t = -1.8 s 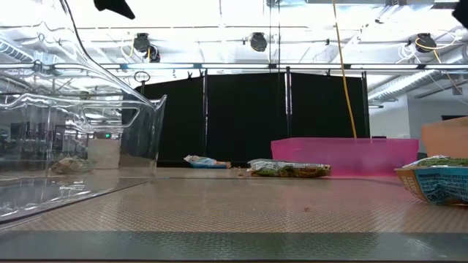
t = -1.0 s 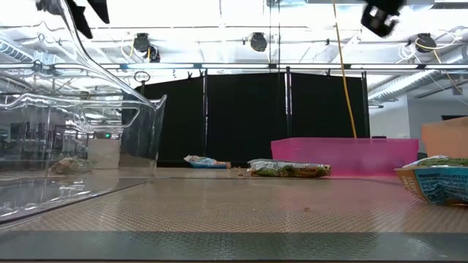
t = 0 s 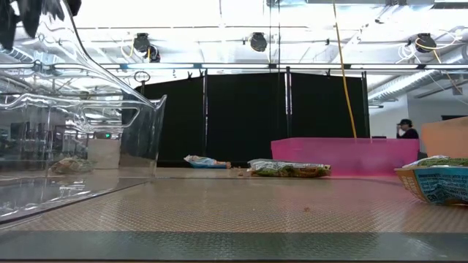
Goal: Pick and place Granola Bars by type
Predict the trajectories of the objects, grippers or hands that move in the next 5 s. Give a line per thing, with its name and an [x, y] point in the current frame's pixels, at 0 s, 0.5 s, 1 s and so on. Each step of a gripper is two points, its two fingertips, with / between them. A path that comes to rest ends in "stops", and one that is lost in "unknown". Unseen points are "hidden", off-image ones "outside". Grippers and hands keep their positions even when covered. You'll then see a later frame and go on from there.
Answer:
robot's left gripper: [8, 50]/[35, 42] outside/[10, 51] outside outside outside outside outside outside outside outside outside

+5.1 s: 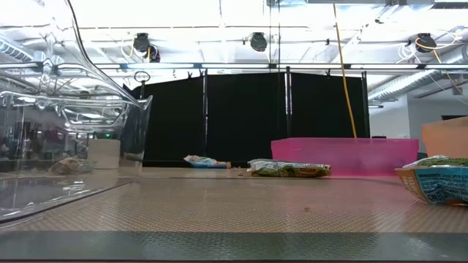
red granola bar: hidden hidden [4, 83] [58, 38] [95, 9] hidden hidden hidden hidden hidden hidden
robot's left gripper: outside outside outside [54, 38]/[54, 38] [136, 6]/[136, 6] outside outside outside outside outside outside

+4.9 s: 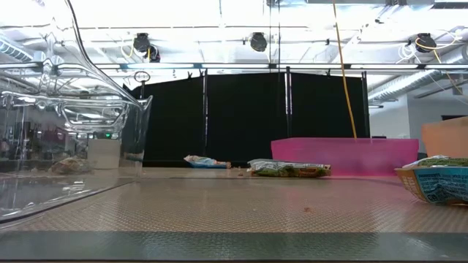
red granola bar: hidden hidden hidden hidden [445, 4] [465, 79] hidden hidden hidden hidden hidden
robot's left gripper: outside outside outside [164, 7]/outside [159, 11]/outside [153, 14]/outside [153, 14]/outside [153, 13]/outside [153, 13]/outside [137, 25]/[133, 6] [96, 43]/[116, 33]
robot's right gripper: outside outside outside outside [450, 22]/[448, 23] outside outside outside outside outside/[420, 10] outside

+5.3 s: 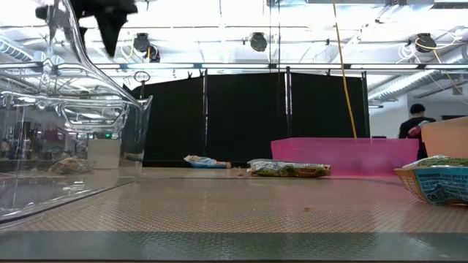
orange and white granola bar: [71, 166] [71, 166] [71, 166] [71, 166] [71, 166] [71, 166] [69, 166] [65, 165] [60, 165] [74, 154] [102, 134]
robot's left gripper: [83, 59]/[110, 57] [44, 111]/[78, 119] [52, 138]/[88, 142] [52, 156]/[91, 157] [61, 159]/[99, 158] [63, 163]/[101, 162] [55, 171]/[95, 169] [56, 172]/[94, 170] [62, 172]/[73, 172] [75, 167]/[76, 167] [111, 140]/[111, 140]

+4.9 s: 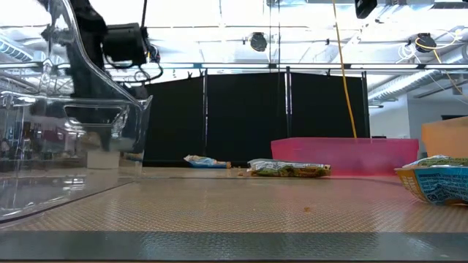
orange and white granola bar: [94, 140] [137, 110] hidden hidden hidden hidden hidden hidden [39, 64] [26, 87] [18, 116]
robot's left gripper: [104, 147]/[104, 147] [125, 112]/[125, 112] [137, 34]/[137, 34] outside outside outside [75, 12]/[75, 12] [45, 69]/[45, 69] outside outside outside

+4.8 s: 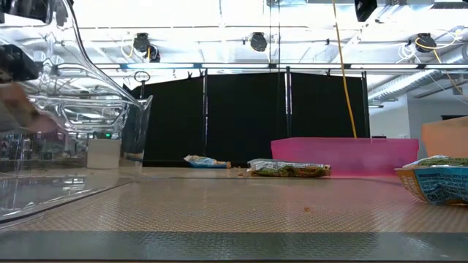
orange and white granola bar: [18, 111] [19, 124] [19, 137] [20, 154] [23, 177] stops
robot's left gripper: outside outside outside outside outside [57, 71]/[23, 37] [131, 69]/[119, 54] [162, 60]/[159, 58] [177, 72]/[174, 77] [188, 93]/[185, 104] [197, 112]/[194, 123]

